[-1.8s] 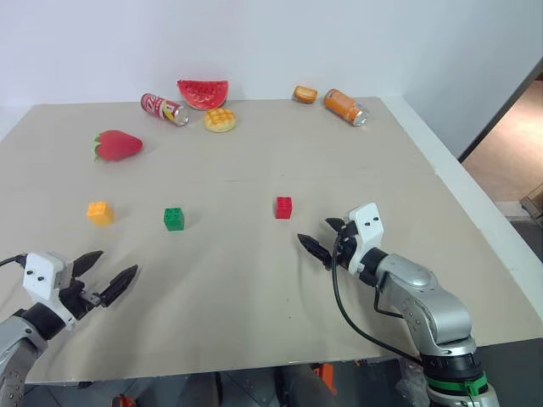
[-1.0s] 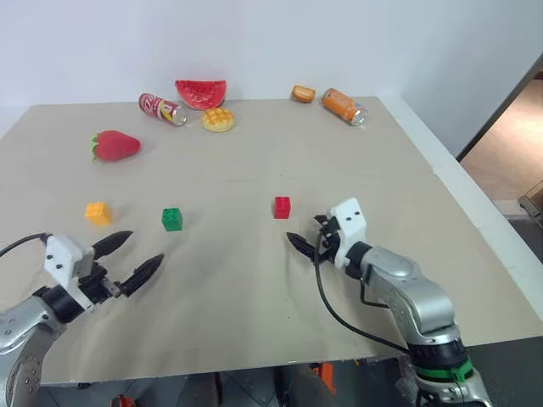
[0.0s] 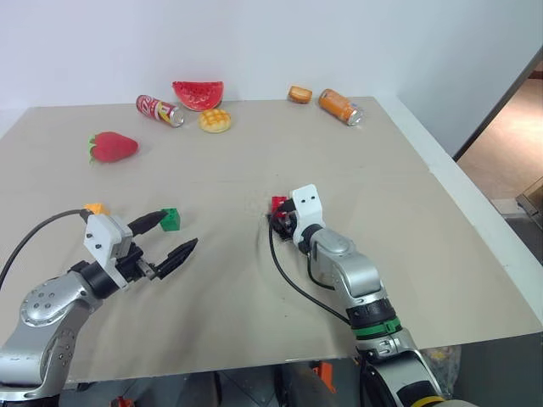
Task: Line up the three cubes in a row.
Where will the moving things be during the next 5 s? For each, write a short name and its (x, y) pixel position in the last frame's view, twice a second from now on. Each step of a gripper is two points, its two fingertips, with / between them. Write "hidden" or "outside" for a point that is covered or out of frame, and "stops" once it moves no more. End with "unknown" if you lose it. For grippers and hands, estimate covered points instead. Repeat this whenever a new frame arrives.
red cube: (279, 207) (280, 202) (270, 237) (268, 261) (274, 258) (281, 255) stops
green cube: (172, 219) (172, 219) (172, 219) (172, 219) (172, 219) (172, 219) (172, 219) (172, 219) (174, 217) (176, 215) (210, 233)
left gripper: (167, 212)/(198, 238) (147, 229)/(175, 251) (125, 240)/(152, 259) (115, 242)/(143, 262) (117, 242)/(145, 262) (120, 242)/(148, 259) (136, 238)/(167, 249) (153, 229)/(186, 236) (161, 223)/(189, 226) (166, 218)/(187, 218) (205, 229)/(217, 241)
right gripper: (268, 215)/(283, 205) (272, 212)/(286, 203) (268, 249)/(277, 234) (268, 273)/(274, 253) (280, 272)/(282, 248) (294, 272)/(292, 241) (293, 237)/(295, 203) (283, 224)/(288, 190) (279, 232)/(286, 199) (280, 234)/(287, 201) (280, 244)/(288, 210)

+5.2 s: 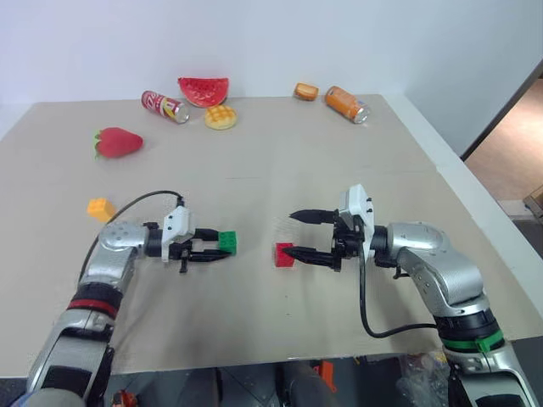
green cube: (227, 243) (249, 252) (242, 254) stops
left gripper: (224, 236)/(231, 254) (248, 242)/(253, 263) (239, 245)/(246, 265) (236, 245)/(242, 265) (234, 245)/(238, 265) (236, 239)/(236, 273) (184, 221)/(190, 254) (115, 193)/(149, 193) (82, 218)/(116, 213) (86, 213)/(118, 208) (94, 205)/(128, 202)
right gripper: (281, 249)/(288, 215) (280, 254)/(292, 220) (281, 252)/(293, 218) (280, 253)/(292, 219) (280, 254)/(291, 220) (279, 256)/(289, 221) (277, 252)/(287, 217) (264, 243)/(276, 211) (256, 247)/(267, 214) (257, 247)/(269, 215) (250, 239)/(264, 208)

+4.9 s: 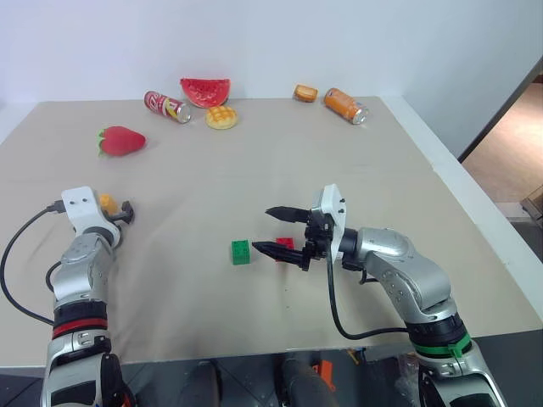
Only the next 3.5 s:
yellow cube: (105, 205) (109, 203) (115, 202) (167, 200) (193, 242) (195, 246) (196, 249) (196, 252)
left gripper: (93, 205)/(127, 202) (98, 203)/(132, 201) (105, 203)/(126, 202) (158, 198)/(181, 204) (188, 235)/(202, 254) (193, 239)/(205, 260) (193, 242)/(205, 263) (193, 245)/(205, 266)
right gripper: (251, 243)/(265, 212) (246, 223)/(261, 192) (249, 223)/(264, 193) (250, 231)/(264, 199) (260, 238)/(273, 206) stops

